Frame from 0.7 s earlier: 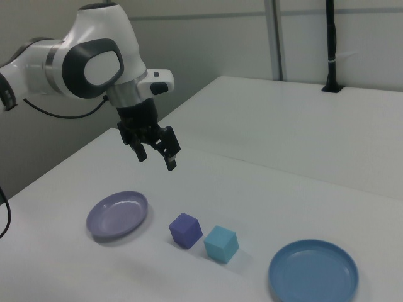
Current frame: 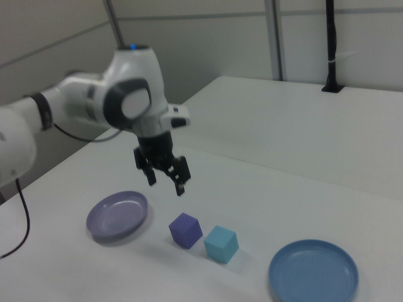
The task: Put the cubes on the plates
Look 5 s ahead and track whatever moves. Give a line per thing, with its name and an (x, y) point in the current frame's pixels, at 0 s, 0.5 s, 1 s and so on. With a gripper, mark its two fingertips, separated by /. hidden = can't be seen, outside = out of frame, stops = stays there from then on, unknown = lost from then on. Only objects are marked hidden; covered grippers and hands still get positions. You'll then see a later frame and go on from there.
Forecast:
purple cube: (186, 230) (187, 231) (188, 231) (183, 229) (157, 220) (131, 212) (118, 208) (122, 209) stops
gripper: (181, 195)/(155, 186) (192, 230)/(168, 220) (199, 240)/(176, 231) (191, 233)/(176, 227) (137, 205)/(123, 202) (116, 203)/(102, 201) (120, 201)/(99, 200) (139, 185)/(117, 182) (223, 221)/(197, 216) (225, 236)/(194, 231) (239, 246)/(209, 237)

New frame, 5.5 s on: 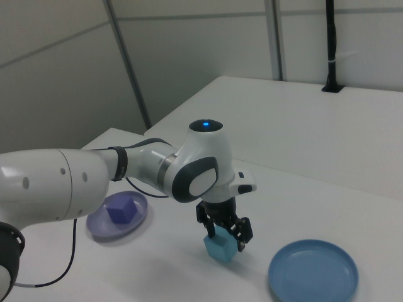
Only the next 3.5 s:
light blue cube: (221, 244) (220, 243) (226, 244) (259, 249) (292, 254) (312, 258) (315, 261) (318, 264)
gripper: (241, 250)/(214, 237) (234, 244)/(207, 231) (231, 251)/(209, 240) (257, 236)/(238, 225) (310, 262)/(287, 251) (328, 265)/(300, 253) (283, 215)/(253, 202) (207, 184)/(185, 174)

